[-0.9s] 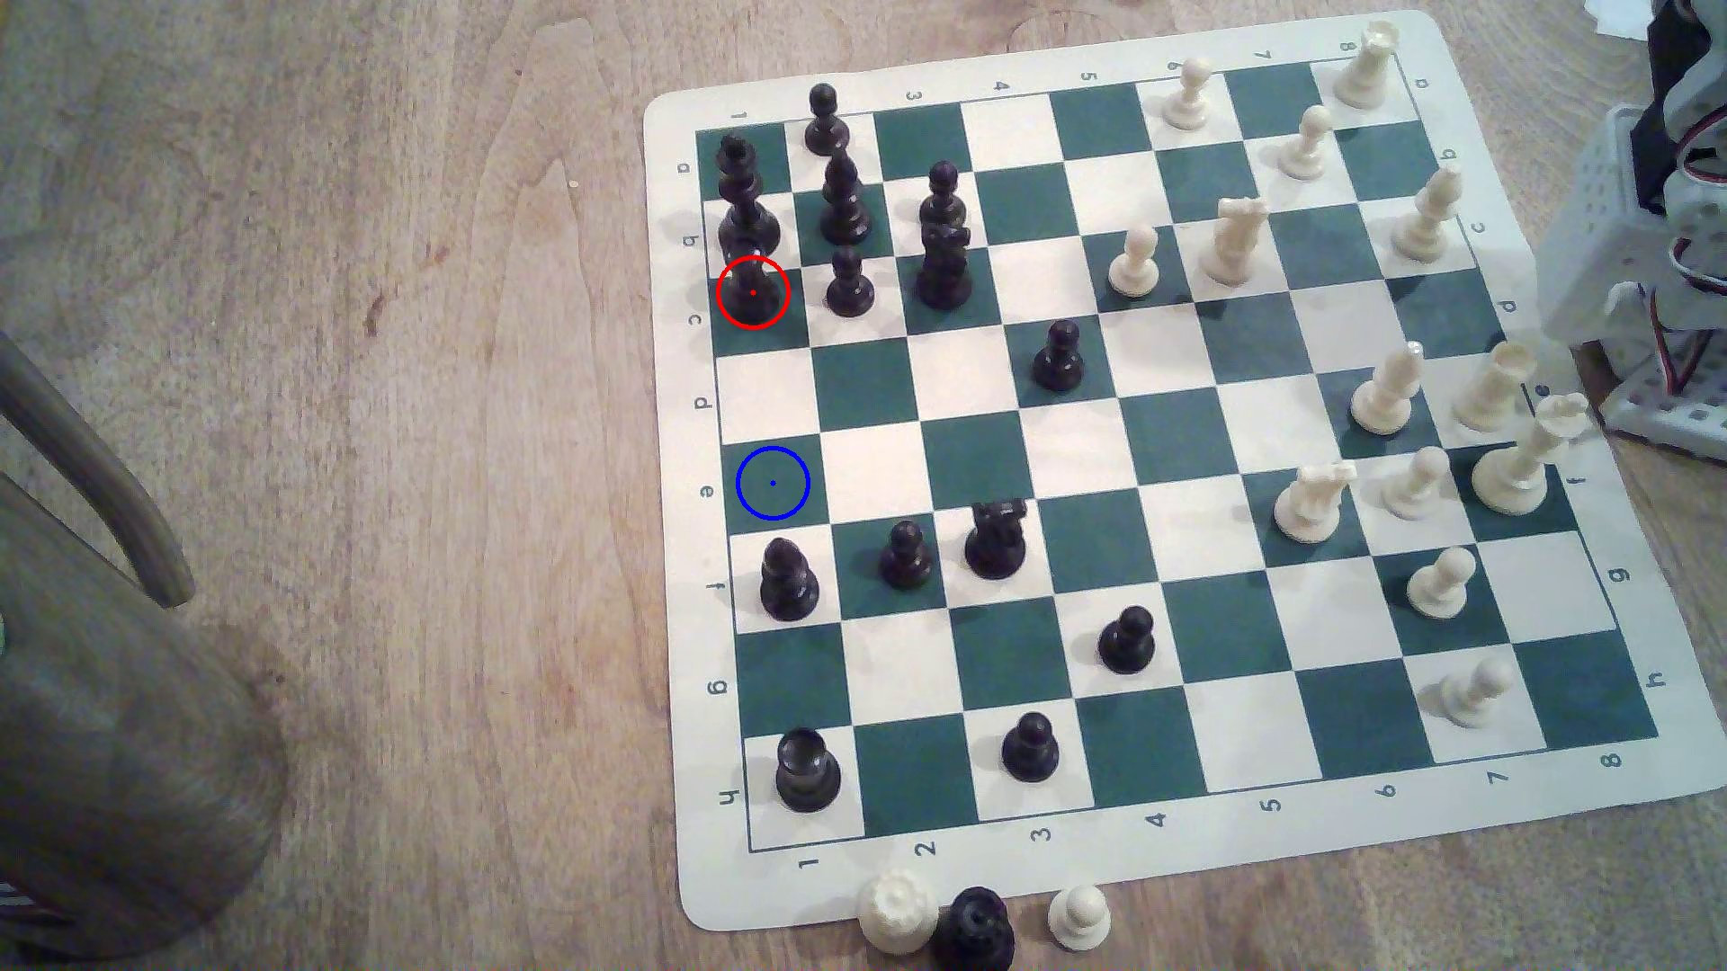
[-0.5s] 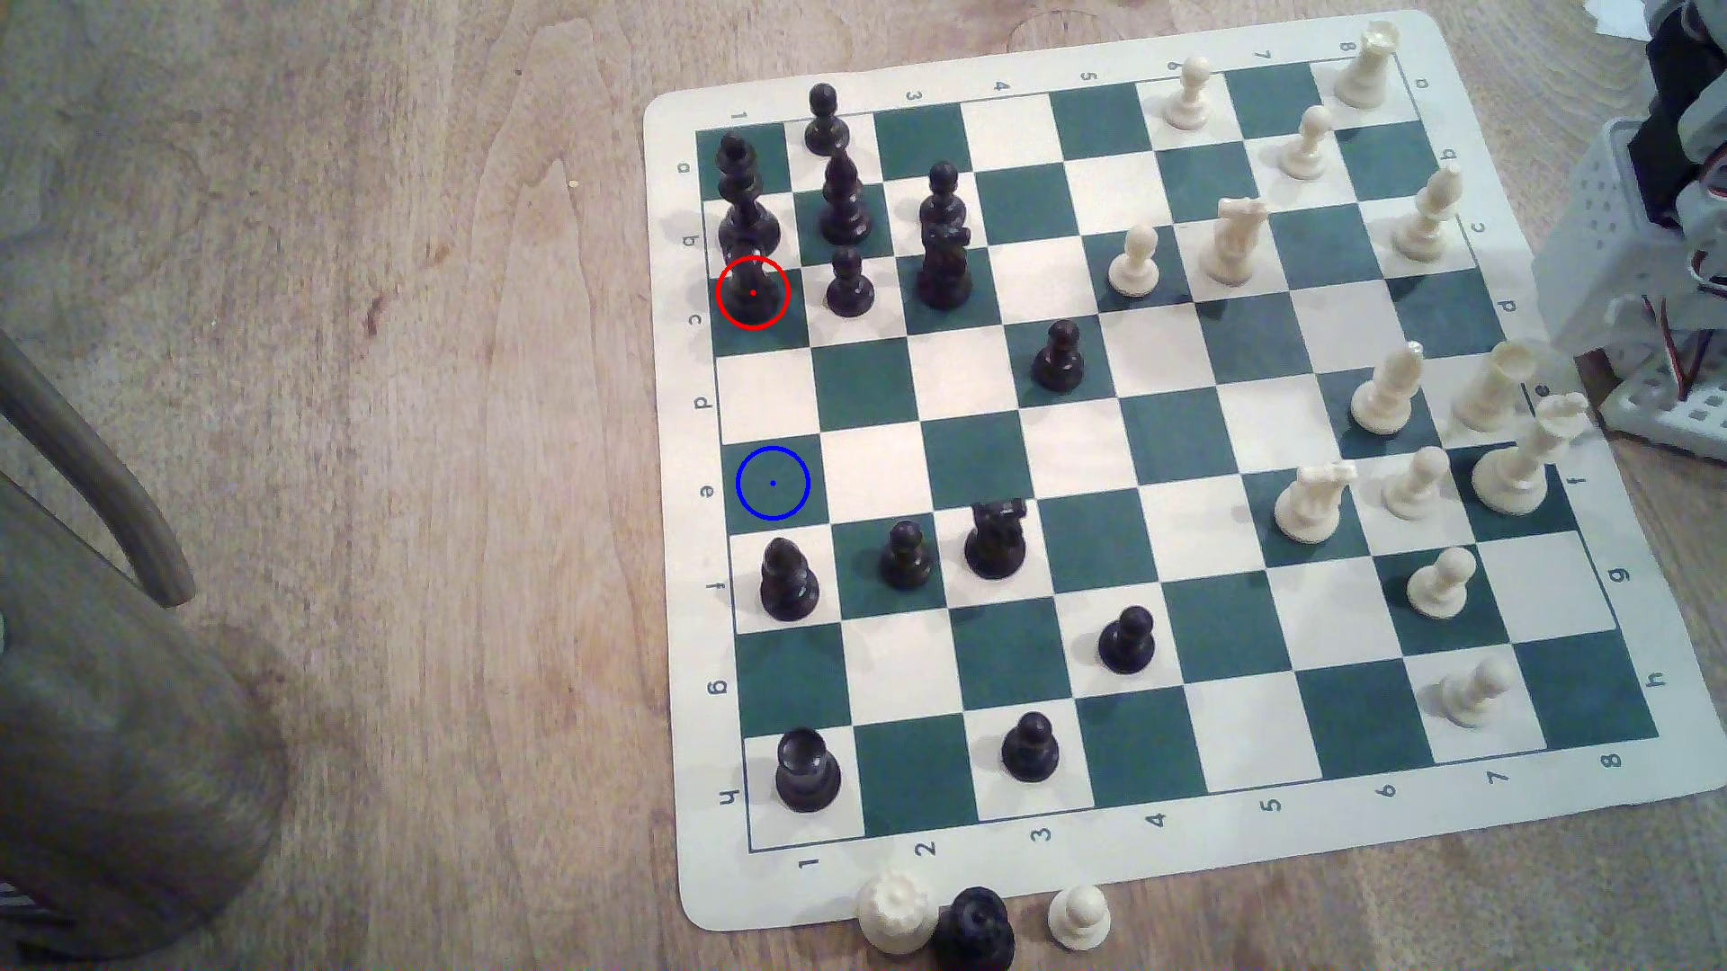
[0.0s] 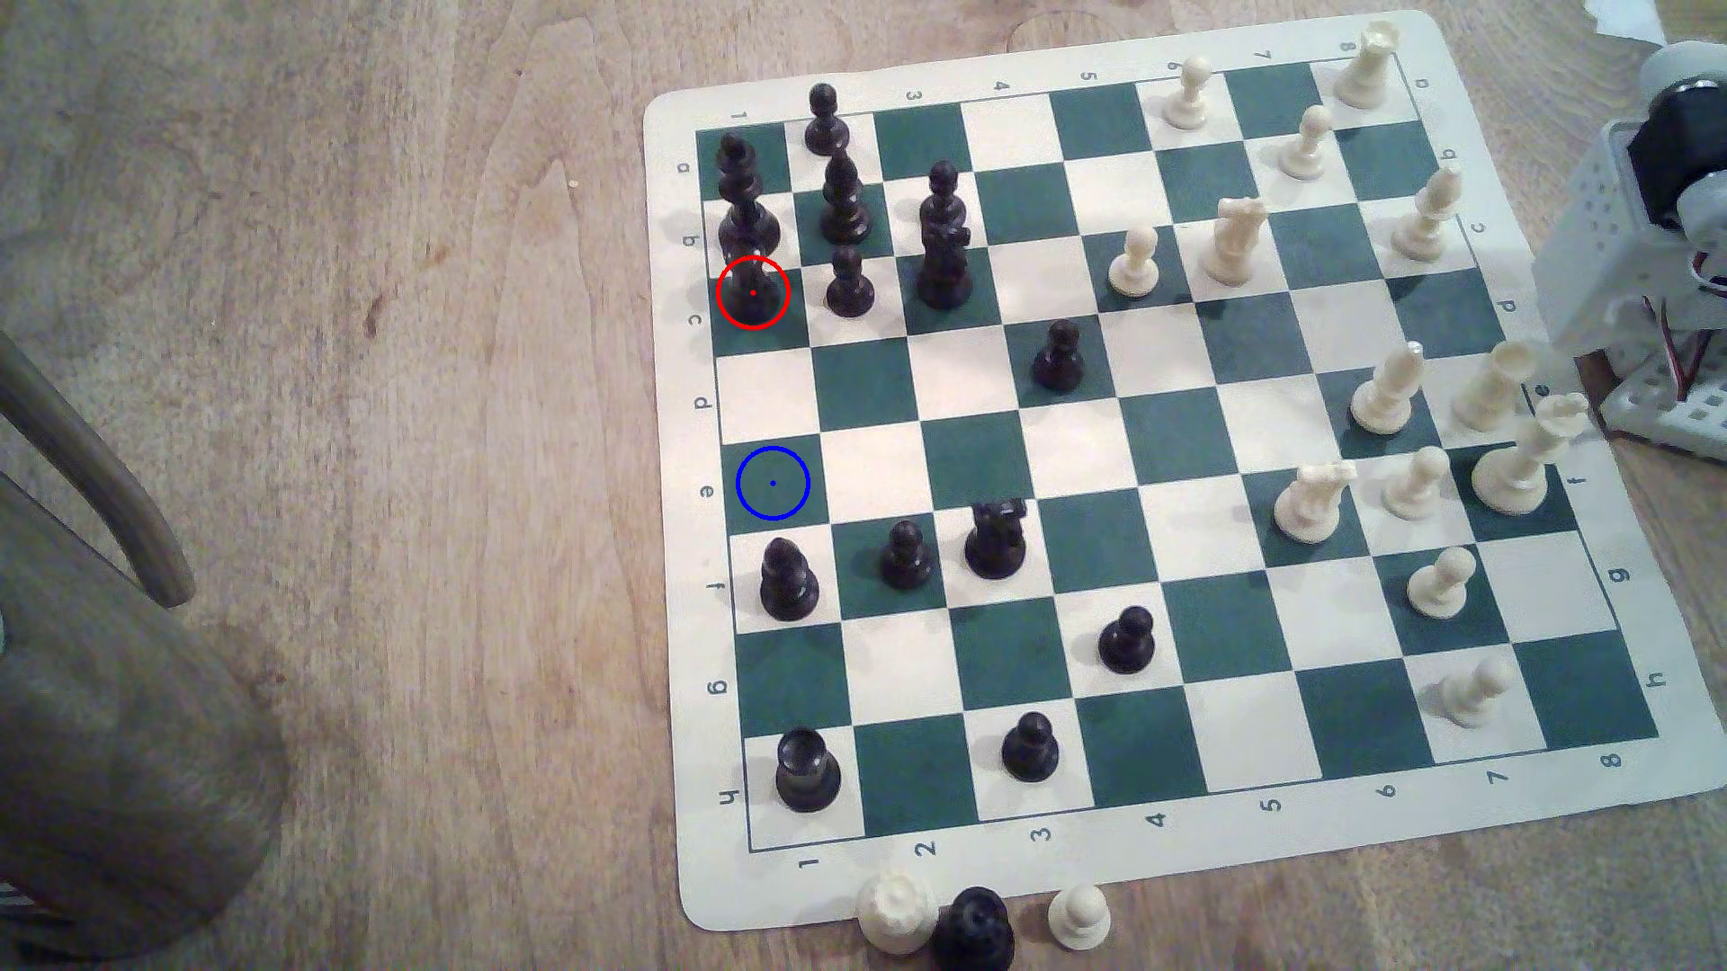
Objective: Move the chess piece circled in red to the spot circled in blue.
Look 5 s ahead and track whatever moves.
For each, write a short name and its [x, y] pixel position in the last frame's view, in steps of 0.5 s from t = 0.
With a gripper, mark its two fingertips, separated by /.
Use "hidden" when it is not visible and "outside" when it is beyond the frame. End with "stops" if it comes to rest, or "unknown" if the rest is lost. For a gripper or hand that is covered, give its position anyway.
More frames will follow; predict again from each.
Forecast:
gripper: outside outside outside [796, 158]/[796, 157] [741, 227]/[750, 199] [731, 283]/[741, 254] [721, 283]/[732, 251] [727, 266]/[739, 233] [726, 299]/[737, 265] [719, 297]/[730, 262] [703, 275]/[712, 250]

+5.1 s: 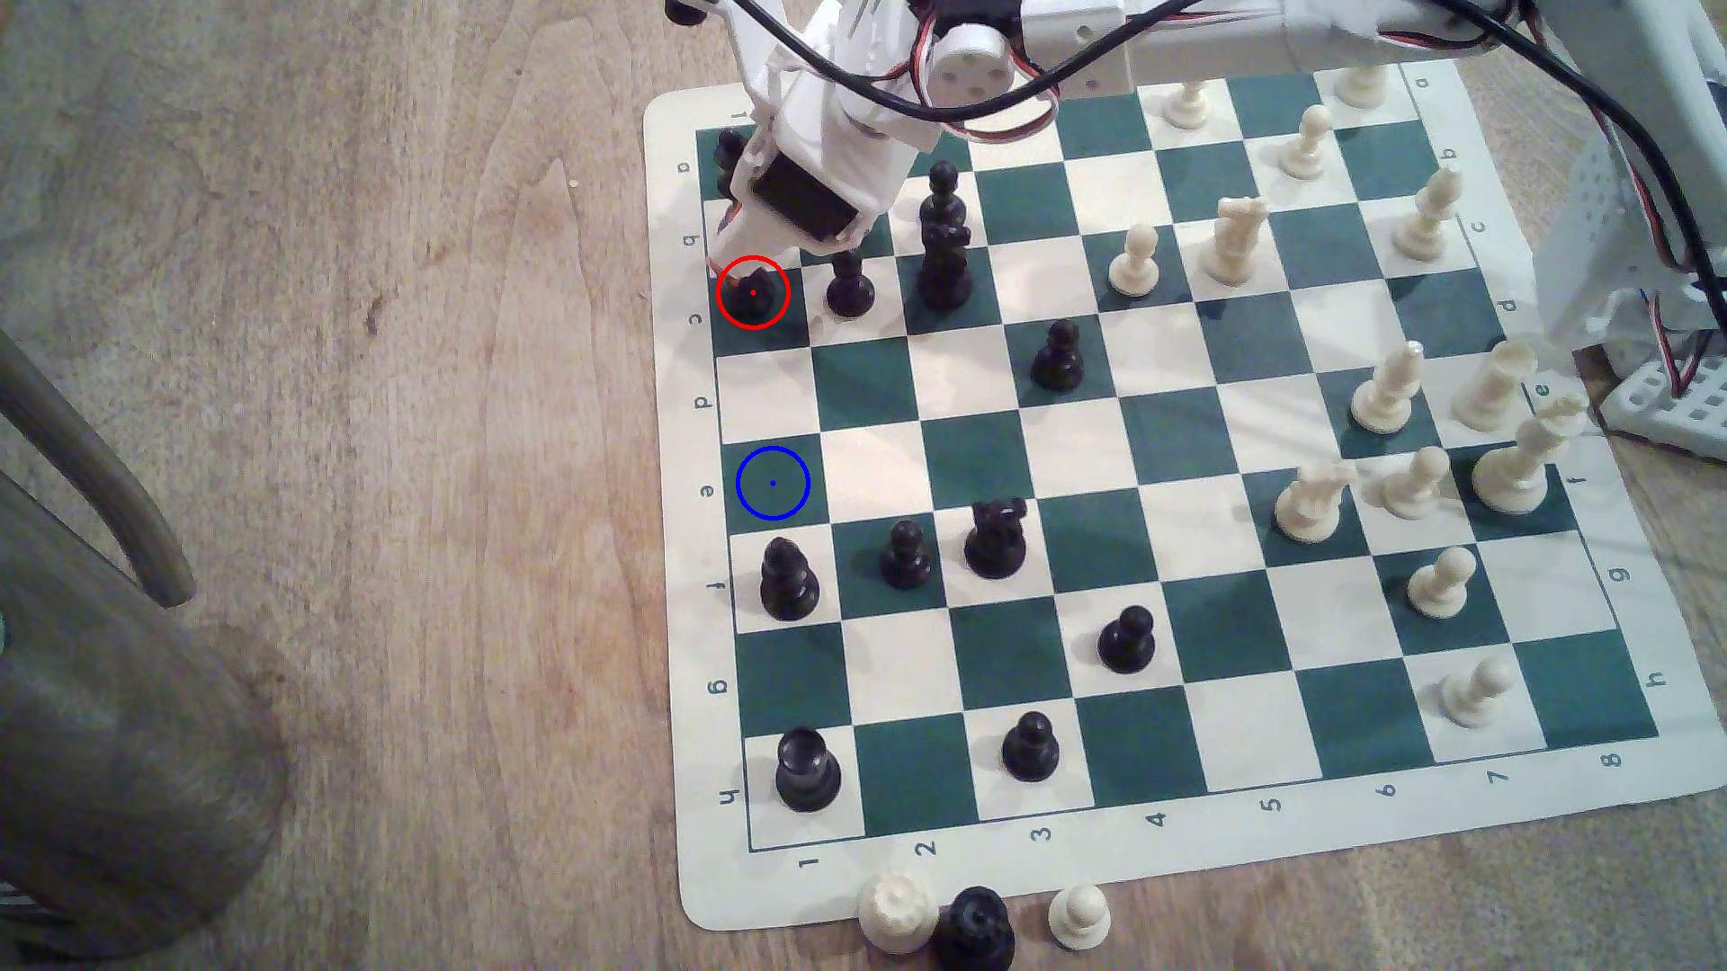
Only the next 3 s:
black chess piece: [753, 286] [751, 279] [755, 306] [766, 384] [778, 462] [777, 479] [774, 480]
gripper: [703, 275]/[710, 255] [704, 277]/[710, 259] [701, 285]/[706, 265] [728, 409]/[730, 387] [748, 465]/[750, 444] [734, 467]/[736, 446] [731, 464]/[733, 443]

